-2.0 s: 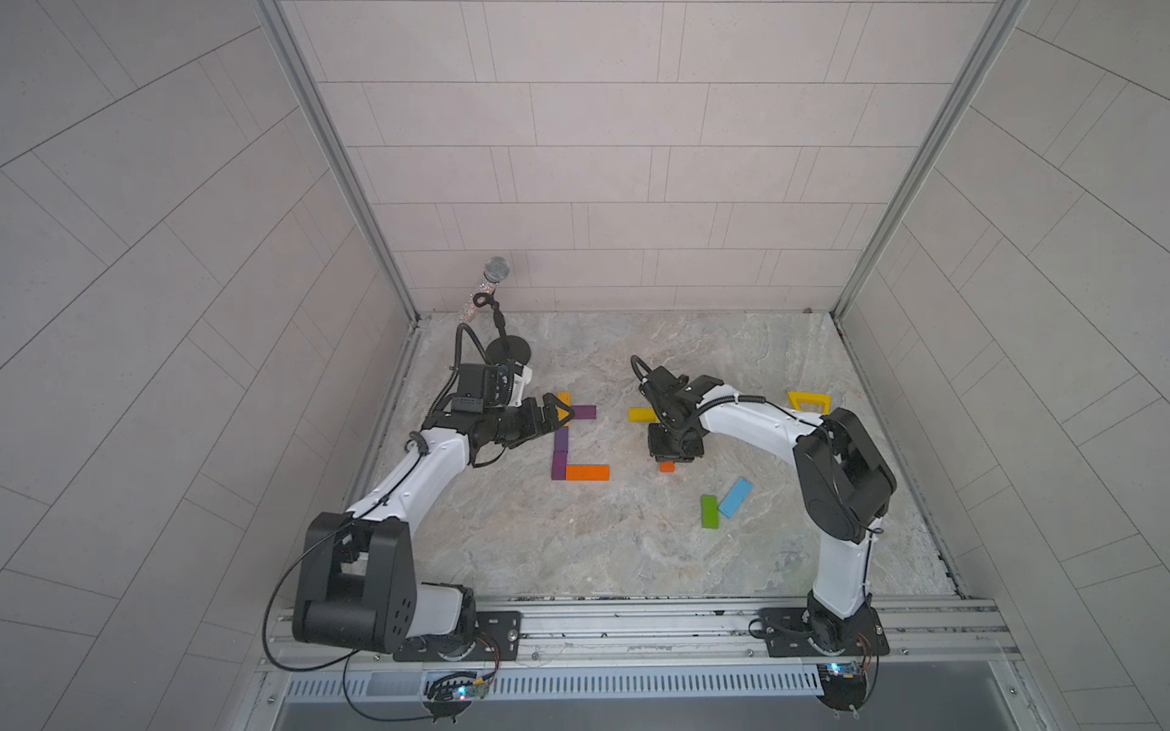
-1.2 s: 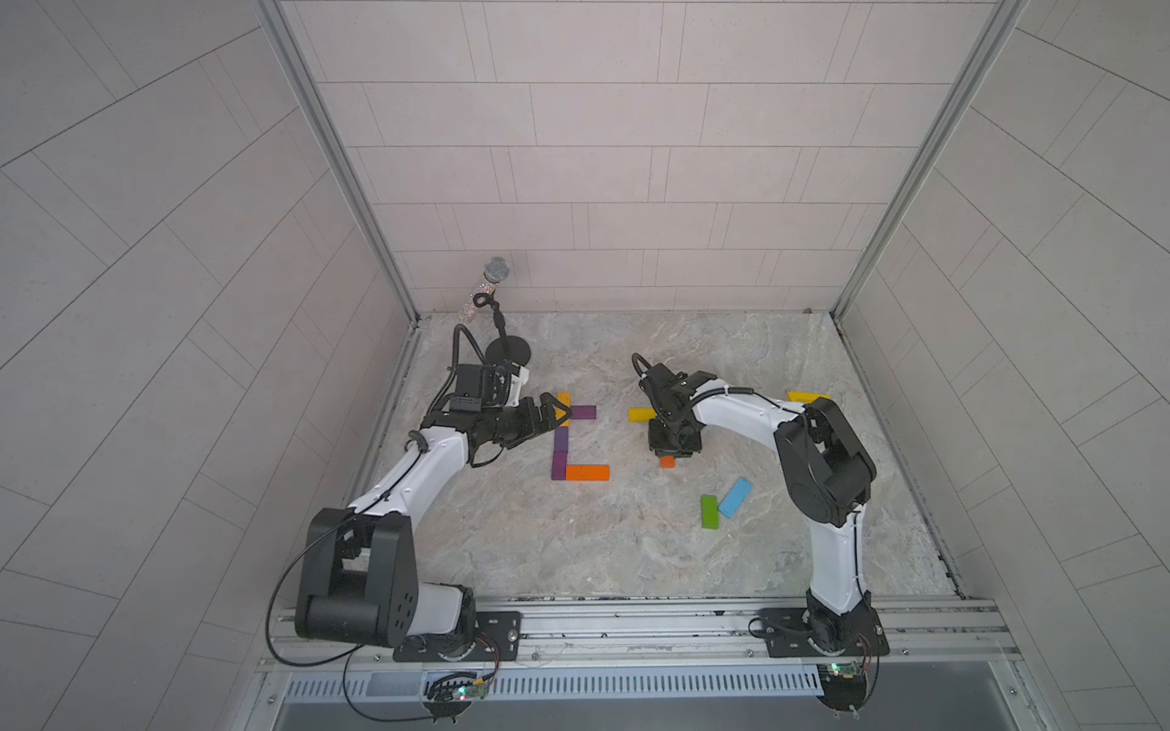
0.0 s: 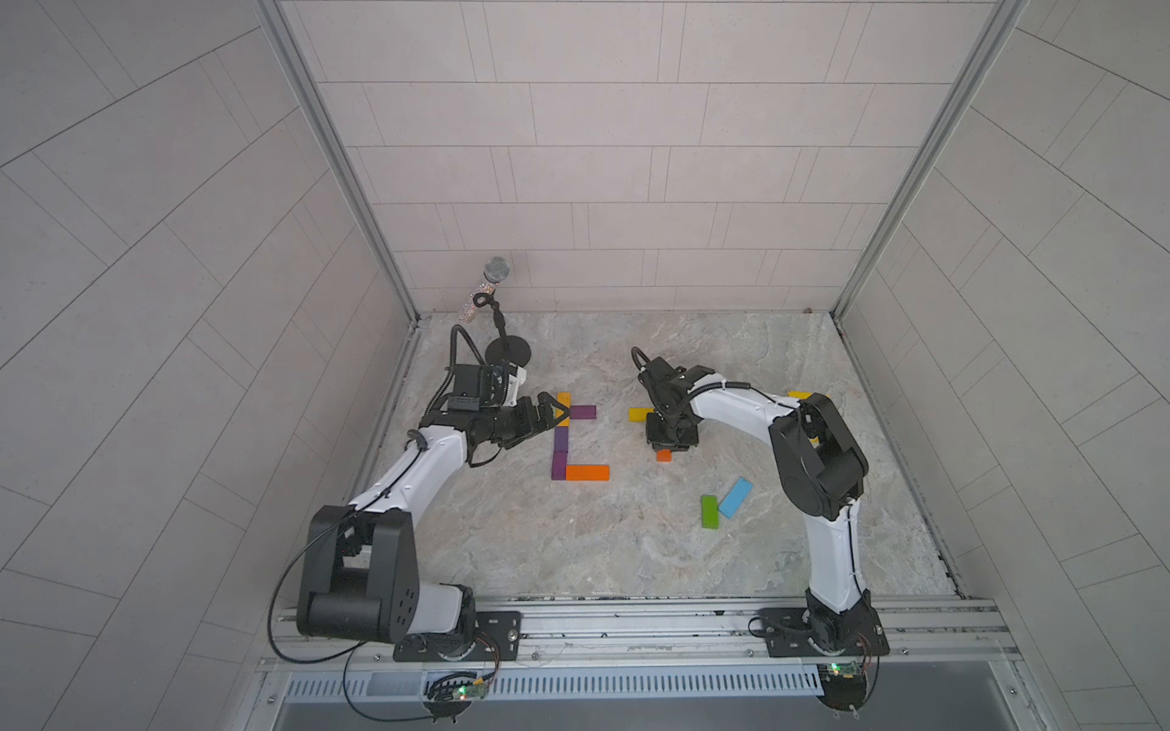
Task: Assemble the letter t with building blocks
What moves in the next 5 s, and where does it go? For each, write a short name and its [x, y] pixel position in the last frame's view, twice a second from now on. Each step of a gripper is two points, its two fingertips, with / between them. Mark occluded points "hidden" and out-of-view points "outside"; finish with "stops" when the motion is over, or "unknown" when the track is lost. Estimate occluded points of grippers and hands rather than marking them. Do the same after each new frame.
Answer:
right gripper: [654, 450]/[675, 450] [654, 448]/[675, 448] [654, 446]/[675, 447] [653, 445]/[675, 446] [652, 444]/[675, 446] [651, 444]/[676, 446] [651, 439]/[684, 439] [676, 485]/[716, 484] [692, 514]/[729, 513] stops

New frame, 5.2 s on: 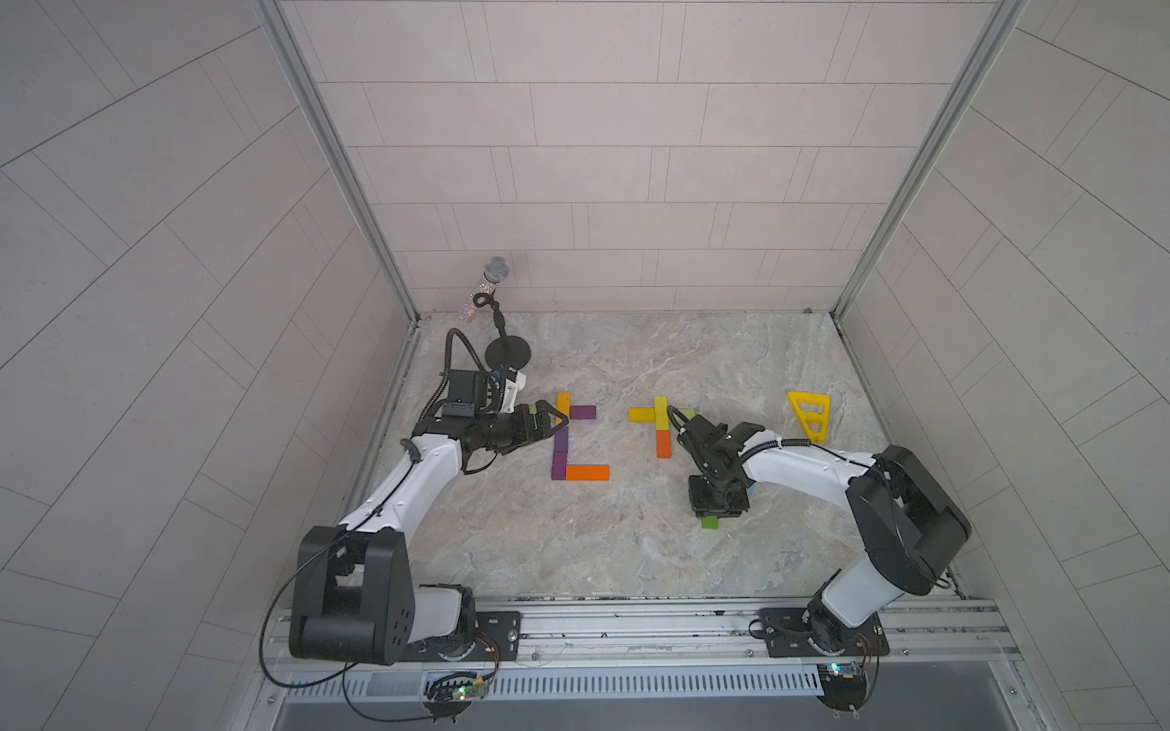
green block: [709, 512] [700, 500] [691, 487] [682, 480] [673, 476] [668, 476] stops
right gripper: [698, 515]/[720, 515] [690, 503]/[711, 503] [682, 491]/[702, 491] [672, 484]/[693, 484] [662, 480]/[684, 480] [659, 479]/[679, 478] stops

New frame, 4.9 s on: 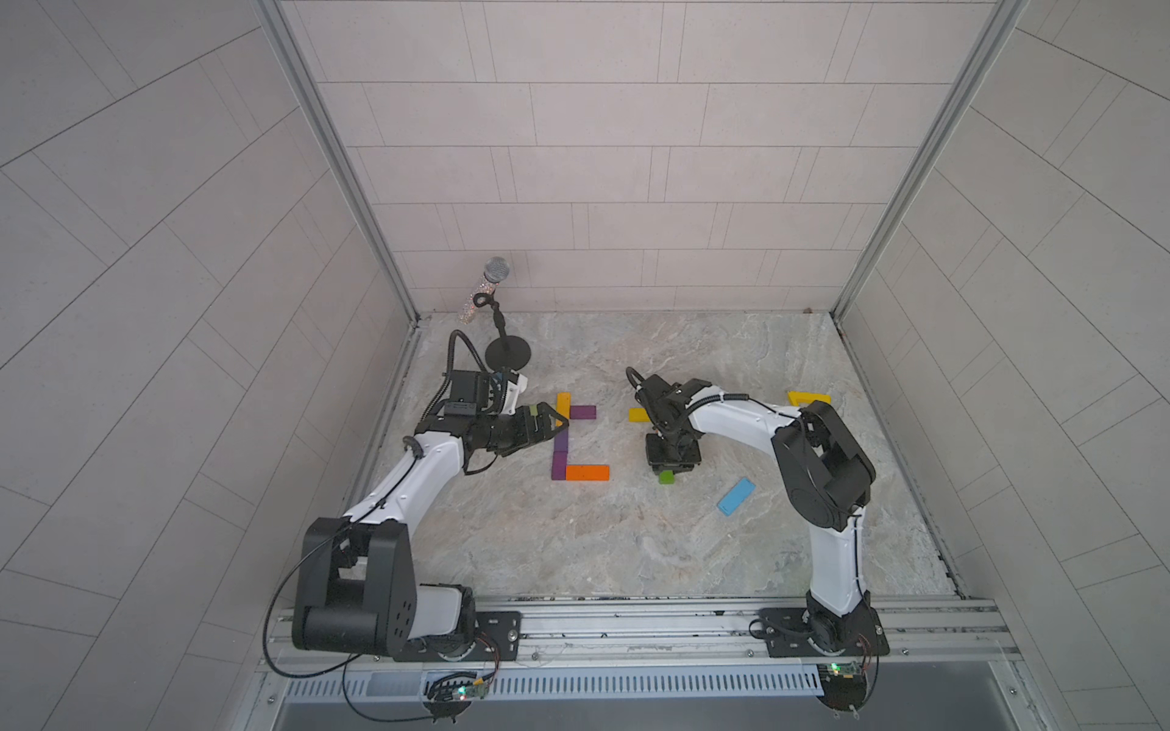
right gripper: [656, 471]/[676, 471] [656, 471]/[676, 471] [654, 470]/[679, 470] [653, 469]/[682, 469] [654, 466]/[682, 466] [653, 466]/[682, 466] [645, 450]/[682, 448] [722, 503]/[757, 515] [723, 491]/[751, 509] stops

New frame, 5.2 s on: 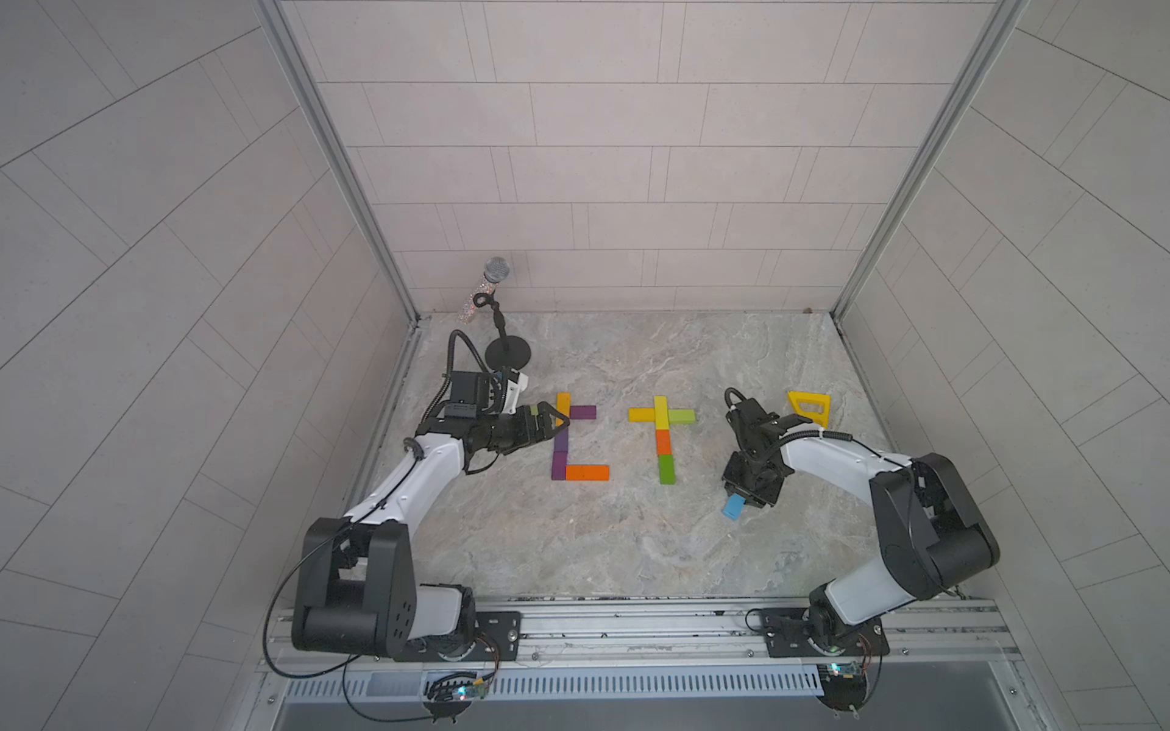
light blue block: [737, 501] [735, 462] [731, 434] [720, 447] [709, 460] [702, 469] stops
right gripper: [729, 492]/[750, 504] [724, 458]/[745, 462] [719, 433]/[740, 431] [715, 443]/[728, 448] [710, 453]/[716, 465] [707, 460]/[708, 477] [705, 464]/[705, 481] [702, 466]/[702, 482] stops

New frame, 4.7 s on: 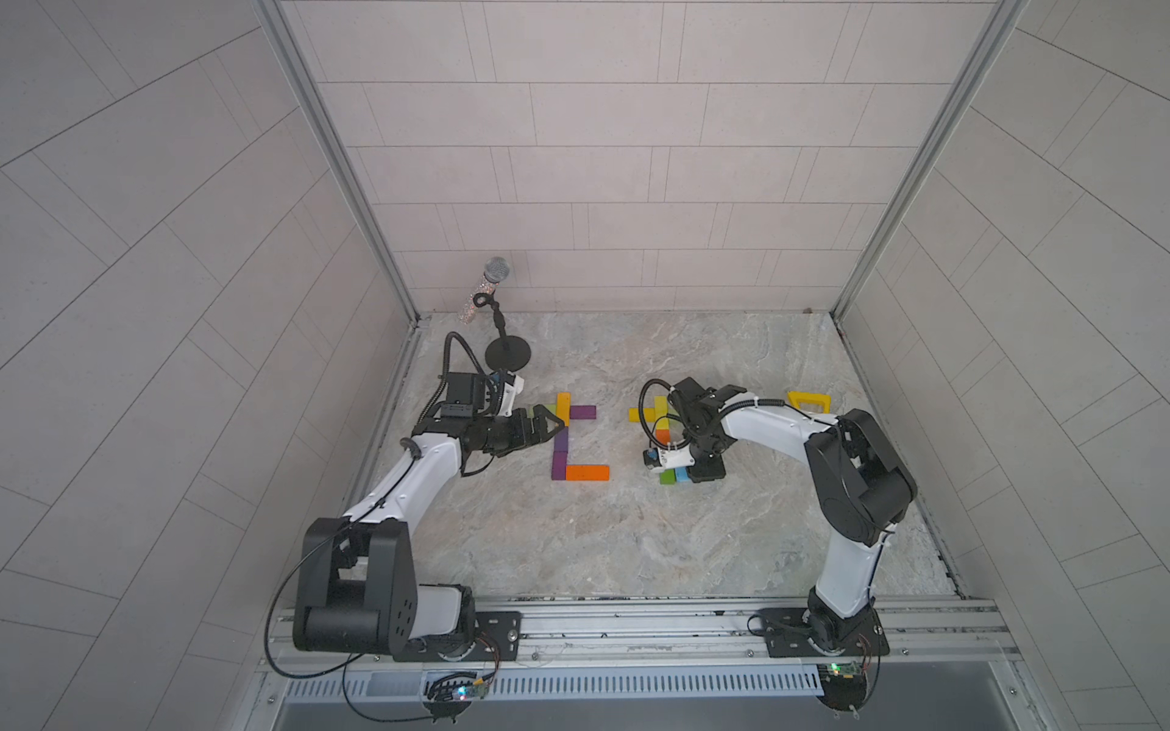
left gripper: [565, 422]/[565, 426] [565, 422]/[565, 426] [564, 422]/[564, 426] [563, 422]/[563, 426] [562, 424]/[562, 427] [562, 425]/[562, 428] [561, 426]/[561, 429] [561, 426]/[561, 429] [561, 426]/[561, 429] [542, 419]/[542, 424] [511, 425]/[513, 432]
right gripper: [697, 466]/[697, 482] [694, 463]/[694, 480] [692, 452]/[691, 474] [691, 445]/[689, 471] [692, 450]/[691, 475] [694, 455]/[692, 479] [695, 463]/[693, 487] [692, 465]/[690, 485] [691, 464]/[689, 483] [734, 434]/[737, 457] [756, 420]/[761, 445]

